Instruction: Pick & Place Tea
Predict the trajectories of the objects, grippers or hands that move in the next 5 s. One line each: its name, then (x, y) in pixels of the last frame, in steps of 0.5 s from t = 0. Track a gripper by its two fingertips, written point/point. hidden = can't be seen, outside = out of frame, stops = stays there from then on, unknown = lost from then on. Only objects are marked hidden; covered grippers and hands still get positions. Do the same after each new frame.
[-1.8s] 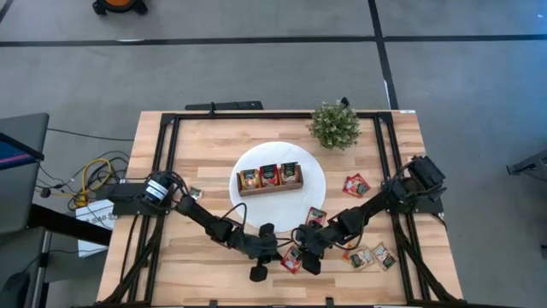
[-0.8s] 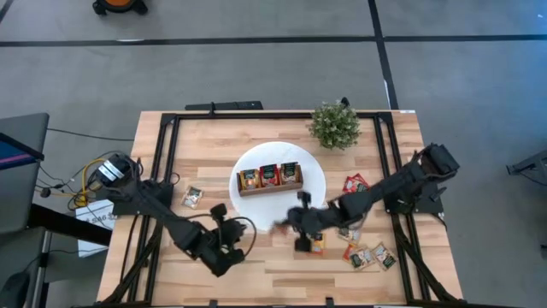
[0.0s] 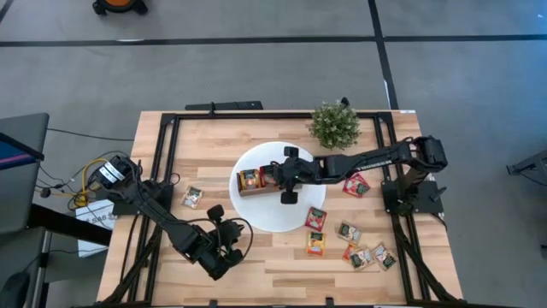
yellow tea packet: (316, 243) (316, 243) (316, 243) (316, 243) (316, 243) (316, 243) (316, 243) (315, 244) (312, 247) (307, 254) (303, 249)
robot's left gripper: (244, 226)/(244, 226) (244, 226)/(245, 227) (245, 226)/(245, 227) (245, 226)/(245, 227) (245, 226)/(245, 227) (244, 225)/(244, 225) (244, 225)/(244, 225) (263, 240)/(263, 240) (268, 243)/(268, 243) (280, 239)/(281, 240) (297, 233)/(299, 245)
robot's right gripper: (273, 175)/(273, 175) (269, 178)/(269, 178) (271, 181)/(271, 181) (276, 174)/(276, 174) (271, 178)/(271, 177) (273, 184)/(273, 173) (326, 238)/(324, 231) (325, 241)/(328, 229) (319, 240)/(320, 234) (311, 244)/(311, 244) (305, 238)/(305, 238)

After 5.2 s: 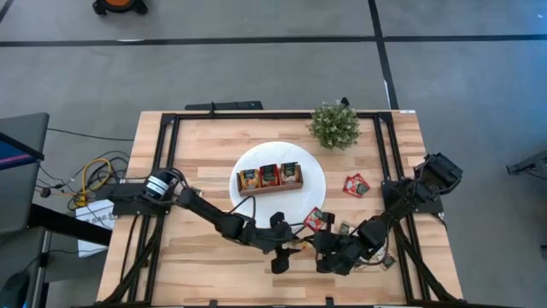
yellow tea packet: (301, 246) hidden hidden hidden hidden (254, 175) (254, 174) hidden hidden (253, 173) hidden
robot's left gripper: (300, 239)/(301, 249) (296, 243)/(296, 243) (263, 196)/(263, 196) (258, 181)/(258, 181) (260, 178)/(260, 178) (257, 179)/(257, 179) (254, 170)/(255, 175) (257, 169)/(258, 174) (258, 160)/(261, 167) (251, 166)/(251, 166) (251, 161)/(251, 161)
robot's right gripper: (305, 239)/(305, 239) (304, 241)/(304, 239) (303, 235)/(304, 229) (303, 234)/(304, 228) (303, 234)/(304, 228) (303, 236)/(305, 230) (303, 234)/(304, 228) (301, 230)/(302, 224) stops

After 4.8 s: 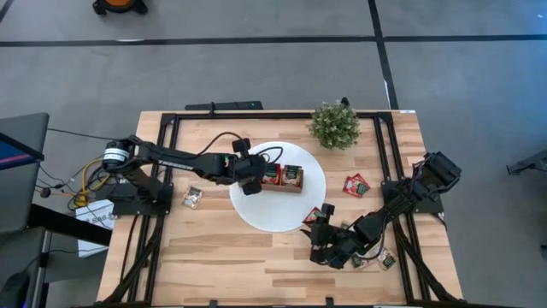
beige tea packet: (349, 232) (349, 232) (349, 232) (349, 232) hidden hidden hidden hidden (348, 231) (323, 241) (299, 250)
robot's left gripper: (259, 161)/(259, 161) (245, 172)/(245, 172) (258, 156)/(258, 156) (252, 184)/(252, 184) (251, 163)/(251, 163) (256, 205)/(256, 205) (263, 228)/(263, 228) (262, 232)/(262, 232) (264, 230)/(264, 230) (261, 241)/(261, 241) (259, 261)/(259, 261)
robot's right gripper: (301, 229)/(302, 223) (302, 229)/(303, 223) (301, 227)/(302, 221) (302, 229)/(303, 223) (301, 225)/(302, 219) (303, 232)/(305, 226) (340, 245)/(340, 239) (353, 242)/(357, 230) (349, 233)/(356, 225) (319, 248)/(319, 248) (285, 247)/(285, 247)

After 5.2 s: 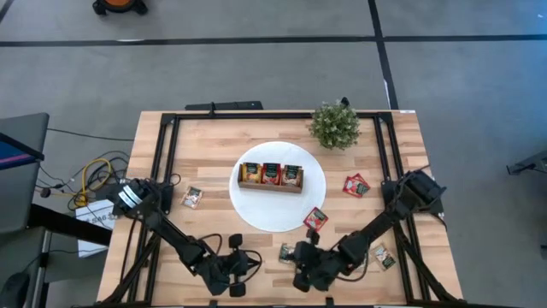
robot's left gripper: (260, 264)/(260, 264) (261, 262)/(261, 262) (261, 263)/(261, 263) (264, 259)/(264, 259) (272, 263)/(272, 263) (272, 259)/(272, 259) (277, 263)/(277, 263) (276, 259)/(276, 259) (273, 268)/(273, 268) (278, 257)/(278, 257) (265, 245)/(265, 245)
robot's right gripper: (286, 255)/(286, 255) (285, 268)/(283, 255) (285, 269)/(283, 254) (286, 264)/(285, 248) (287, 258)/(288, 249) (288, 250)/(288, 250) (298, 257)/(301, 249) (291, 262)/(296, 253) (292, 259)/(297, 250) (288, 265)/(292, 258) (285, 255)/(285, 254)

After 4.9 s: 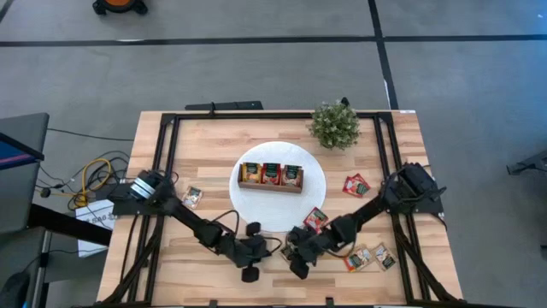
robot's left gripper: (271, 255)/(271, 255) (269, 251)/(269, 253) (273, 257)/(272, 267) (278, 254)/(278, 259) (278, 258)/(278, 258) (275, 257)/(275, 257) (276, 257)/(276, 257) (270, 248)/(270, 254) (266, 240)/(267, 249) stops
robot's right gripper: (288, 258)/(289, 257) (279, 248)/(279, 247) (277, 255)/(277, 255) (276, 254)/(276, 253) (276, 256)/(276, 254) (285, 257)/(286, 245) (280, 258)/(280, 255) (290, 229)/(290, 229) (289, 184)/(289, 184) (290, 178)/(290, 178) (287, 175)/(287, 175)

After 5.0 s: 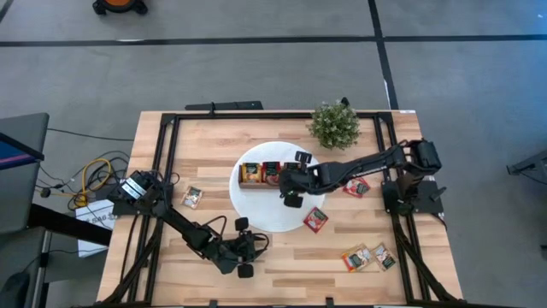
red tea packet: (315, 220) (315, 220) hidden hidden hidden (314, 222) (312, 227) (305, 230) (295, 224) (284, 218) (279, 214)
robot's left gripper: (266, 241)/(267, 249) (266, 241)/(267, 249) (266, 241)/(267, 249) (270, 248)/(270, 257) (293, 247)/(293, 248) (305, 231)/(305, 231) (305, 230)/(305, 230) (274, 231)/(274, 231) (232, 221)/(232, 221) (237, 231)/(237, 231) (265, 229)/(265, 229)
robot's right gripper: (287, 175)/(287, 175) (287, 177)/(288, 175) (291, 183)/(293, 173) (328, 219)/(331, 211) (323, 214)/(330, 205) (316, 224)/(321, 218) (320, 227)/(321, 226) (311, 226)/(311, 226) (276, 183)/(276, 183) (275, 207)/(275, 207) (285, 218)/(290, 209)

